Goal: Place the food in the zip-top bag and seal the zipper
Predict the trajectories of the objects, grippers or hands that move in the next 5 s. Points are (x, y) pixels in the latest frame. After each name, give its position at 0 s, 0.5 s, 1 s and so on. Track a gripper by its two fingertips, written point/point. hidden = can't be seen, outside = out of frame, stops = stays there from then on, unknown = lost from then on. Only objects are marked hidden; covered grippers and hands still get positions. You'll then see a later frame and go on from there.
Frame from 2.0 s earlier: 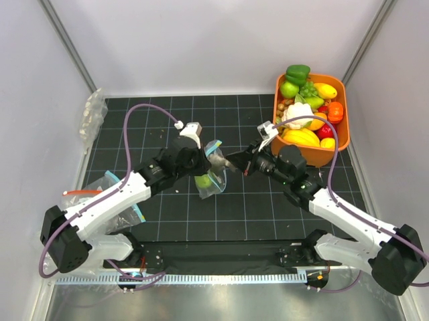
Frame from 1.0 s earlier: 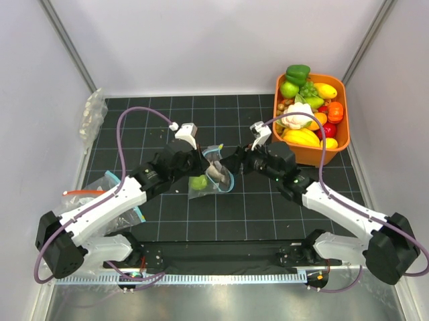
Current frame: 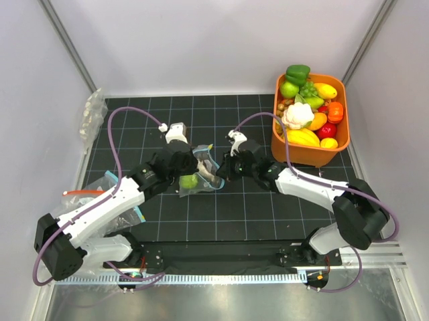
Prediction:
clear zip-top bag with blue zipper: (200, 173) (229, 167) (212, 168) (215, 169) stops
grey toy fish: (208, 173) (222, 180) (210, 168) (214, 171) stops
round green fruit: (189, 180) (244, 181) (205, 183) (211, 185) (211, 187) stops
orange-yellow mango: (316, 121) (316, 121) (316, 121) (316, 121) (316, 121) (316, 121) (316, 121) (315, 122) (316, 120) (309, 120) (276, 136)
robot's left gripper: (196, 160)/(196, 160) (210, 167)/(210, 167) (204, 162)/(204, 162) (208, 165)/(208, 165) stops
robot's right gripper: (217, 173)/(219, 173) (224, 162)/(224, 162) (225, 166)/(225, 166) (223, 165)/(229, 163) (257, 141)/(279, 144) (312, 123)/(332, 139) (316, 101)/(333, 118) (314, 108)/(329, 124) (319, 111)/(326, 120) (326, 99)/(334, 110) (257, 121)/(267, 124)

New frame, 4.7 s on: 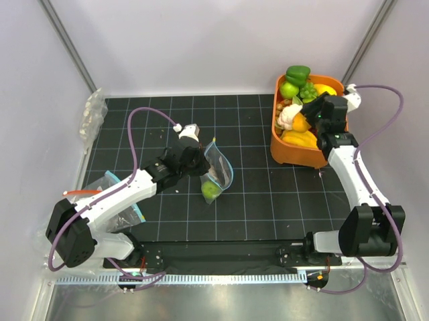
clear zip-top bag with blue zipper: (217, 172) (217, 172) (217, 172) (218, 174) (215, 172) (212, 171) (212, 170) (224, 168) (220, 173) (218, 176) (218, 179)
grey toy fish: (214, 174) (214, 174) (215, 175) (216, 177) (215, 176) (212, 174) (212, 174) (222, 178) (219, 180) (217, 182) (217, 185)
round green fruit: (211, 189) (211, 189) (211, 190) (210, 191) (209, 190) (207, 189) (208, 188) (232, 187) (222, 191) (217, 195) (217, 197)
orange-yellow mango: (302, 122) (251, 150) (223, 164) (221, 169) (212, 160) (208, 160) (208, 159) (221, 156) (220, 161) (220, 165) (221, 167)
robot's left gripper: (209, 165)/(209, 165) (209, 166)/(209, 166) (211, 166)/(211, 166) (209, 165)/(209, 165) (207, 164)/(207, 164) (204, 163)/(204, 163) (203, 163)/(203, 163) (214, 166)/(214, 166) (212, 168)/(219, 167) (204, 166)/(224, 163) (210, 166)/(222, 164)
robot's right gripper: (304, 106)/(313, 115) (240, 135)/(251, 136) (210, 150)/(220, 147) (207, 152)/(225, 147) (219, 151)/(234, 148) (224, 162)/(236, 159) (227, 168)/(227, 168) (222, 167)/(222, 167) (221, 170)/(221, 170) (219, 171)/(219, 171) (215, 174)/(215, 174)

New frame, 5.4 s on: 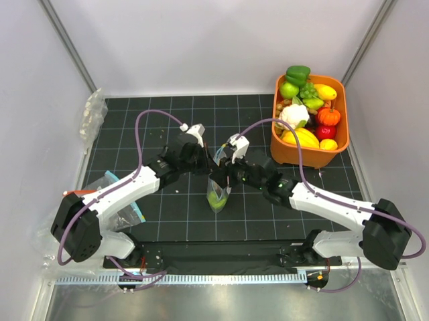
clear zip-top bag with blue zipper: (219, 181) (222, 181) (229, 181) (236, 186) (237, 193) (237, 195) (239, 184) (243, 164) (243, 159) (243, 164) (244, 170)
grey toy fish: (218, 188) (220, 187) (226, 187) (233, 192) (234, 200) (234, 201) (238, 188) (244, 167) (245, 161) (243, 167) (242, 172)
round green fruit: (217, 199) (217, 199) (223, 201) (231, 207) (231, 213) (233, 212) (237, 198) (239, 178) (239, 173) (237, 179) (234, 185)
orange-yellow mango: (222, 169) (227, 170) (235, 171) (244, 176) (246, 183) (246, 183) (248, 172) (251, 153) (252, 148) (252, 152) (252, 157)
robot's left gripper: (218, 168)/(218, 168) (219, 169)/(219, 169) (230, 171)/(230, 171) (233, 173)/(233, 173) (238, 184)/(238, 184) (239, 190)/(239, 190) (217, 170)/(229, 176) (210, 161)/(231, 169) (205, 145)/(224, 144) (226, 138)/(240, 136) (235, 153)/(235, 153)
robot's right gripper: (211, 176)/(219, 171) (234, 157)/(245, 154) (249, 157)/(258, 154) (247, 161)/(258, 152) (249, 169)/(258, 156) (248, 168)/(248, 168) (244, 164)/(244, 164) (248, 160)/(251, 157) (259, 154)/(263, 152) stops

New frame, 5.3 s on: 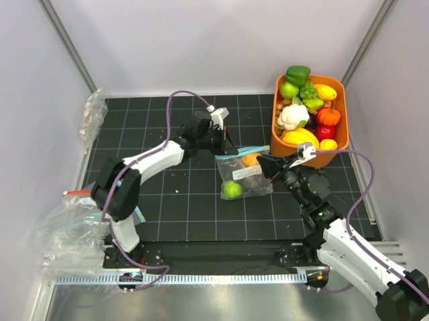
clear zip-top bag with blue zipper: (245, 173) (235, 182) (230, 191) (228, 192) (225, 193) (219, 197) (215, 200) (214, 202) (212, 205) (210, 207) (209, 208)
grey toy fish: (241, 177) (232, 184) (227, 191) (225, 193) (223, 195) hidden hidden hidden hidden hidden (206, 215)
round green fruit: (232, 189) (221, 198) (217, 207) (217, 208) (216, 209) (215, 211) (213, 213) (211, 214) stops
orange-yellow mango: (252, 160) (248, 175) (244, 182) (243, 185) (241, 187) (234, 191) (229, 195) (229, 197) (229, 200) stops
robot's left gripper: (238, 152)/(238, 152) (231, 168)/(231, 168) (221, 176)/(221, 176) (222, 180)/(222, 180) (216, 177)/(222, 181) (211, 176)/(227, 198) (214, 180)/(221, 195) (221, 185)/(224, 192) (222, 182)/(225, 190) (224, 186)/(225, 189) (225, 189)/(225, 189)
robot's right gripper: (258, 156)/(262, 155) (258, 157)/(269, 154) (249, 171)/(265, 165) (241, 176)/(249, 171) (242, 175)/(242, 175) (228, 181)/(228, 181) (227, 185)/(227, 185) (223, 189)/(223, 189) (221, 191)/(221, 191) (221, 193)/(221, 193) (220, 197)/(223, 189)

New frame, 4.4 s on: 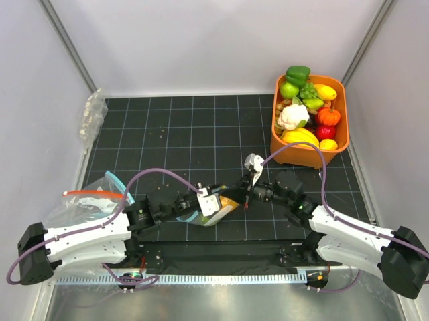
clear zip-top bag with blue zipper: (210, 207) (209, 208) (208, 210) (210, 213) (216, 212) (233, 200) (251, 192) (248, 191) (237, 191) stops
grey toy fish: hidden hidden (207, 216) (209, 216) (211, 216) (229, 203) (246, 193) (243, 191) (231, 190) stops
round green fruit: (208, 217) (210, 217) (212, 218) (213, 220) (214, 220) (224, 212) (234, 205) (229, 204) (217, 204) (219, 203) (221, 203)
orange-yellow mango: (228, 202) (228, 202) (226, 203) (227, 206) (229, 208) (247, 195) (265, 186) (262, 187) (249, 188) (250, 186) (251, 183)
robot's left gripper: (224, 185)/(225, 189) (225, 189)/(225, 189) (226, 189)/(226, 190) (228, 197)/(228, 197) (229, 198)/(229, 198) (230, 193)/(230, 193) (230, 191)/(230, 191) (230, 187)/(231, 187) (217, 183)/(217, 183) (218, 187)/(218, 187) (219, 188)/(219, 188)
robot's right gripper: (221, 192)/(221, 192) (221, 195)/(221, 192) (225, 199)/(229, 187) (227, 196)/(228, 192) (229, 194)/(229, 194) (253, 177)/(253, 177) (280, 168)/(280, 168) (287, 169)/(287, 169) (306, 169)/(306, 169) (261, 170)/(280, 167) (241, 166)/(260, 161)

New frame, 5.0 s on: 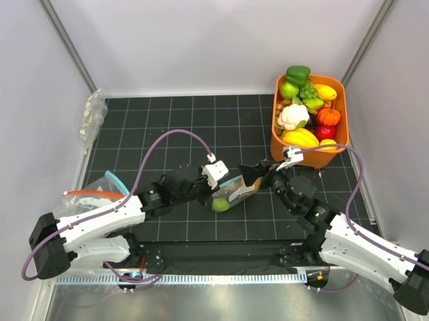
clear zip-top bag with blue zipper: (236, 191) (233, 189) (235, 186) (248, 182) (258, 181) (261, 180) (262, 179) (260, 177) (257, 176) (258, 180) (250, 178)
grey toy fish: (232, 191) (229, 189) (232, 189) (245, 186) (256, 185) (258, 184) (259, 183) (256, 179) (254, 176) (255, 181) (249, 178)
round green fruit: (221, 203) (220, 201) (224, 202) (237, 197) (246, 195) (248, 193) (247, 191) (245, 187) (243, 183) (244, 190) (237, 187)
orange-yellow mango: (251, 183) (247, 180) (244, 177) (257, 175) (268, 174) (271, 172) (273, 171) (272, 170) (269, 172) stops
robot's left gripper: (219, 187)/(219, 187) (215, 184)/(215, 184) (216, 178)/(226, 194) (223, 188)/(230, 204) (222, 194)/(231, 208) (238, 191)/(248, 206) (239, 183)/(251, 196) (244, 186)/(244, 186) (243, 172)/(243, 172) (236, 179)/(236, 179) (234, 181)/(234, 181)
robot's right gripper: (241, 165)/(260, 161) (238, 163)/(256, 172) (246, 168)/(246, 168) (260, 165)/(260, 165) (271, 165)/(271, 165) (273, 165)/(273, 165) (273, 165)/(273, 165) (274, 165)/(274, 165) (268, 165)/(268, 166) (276, 163)/(276, 164) (262, 165)/(263, 165)

